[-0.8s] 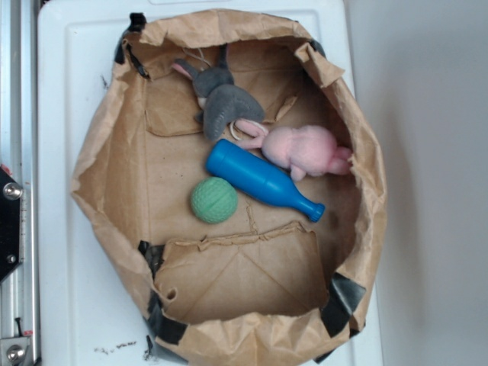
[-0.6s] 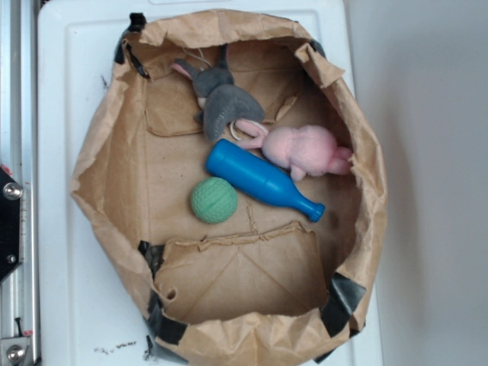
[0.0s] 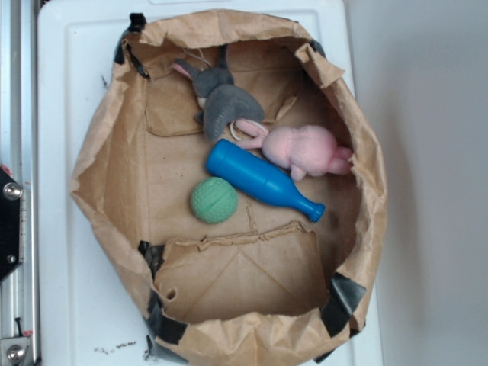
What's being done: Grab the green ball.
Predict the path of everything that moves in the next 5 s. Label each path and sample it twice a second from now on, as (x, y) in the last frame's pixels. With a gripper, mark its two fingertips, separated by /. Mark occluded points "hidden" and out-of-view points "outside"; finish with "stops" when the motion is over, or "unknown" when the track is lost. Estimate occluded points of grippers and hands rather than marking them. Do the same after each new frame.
black robot gripper: outside outside (294, 141)/(305, 217) (257, 132)/(278, 206) (227, 128)/(257, 198) (232, 132)/(262, 201) (227, 133)/(258, 204) (219, 148)/(248, 213) (208, 154)/(236, 215) (192, 148)/(218, 206) (179, 145)/(203, 203)

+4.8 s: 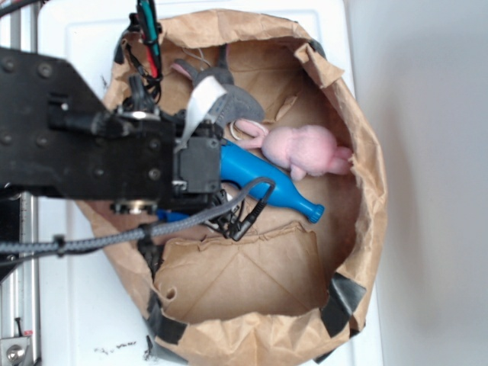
black robot gripper: (179, 145)/(204, 203) (178, 145)/(200, 203) (176, 145)/(196, 203) (181, 143)/(196, 202) (207, 133)/(210, 194) (191, 136)/(186, 197) (183, 133)/(178, 188) (176, 133)/(172, 183) (172, 147)/(168, 189) (172, 147)/(167, 190) (169, 156)/(165, 206)

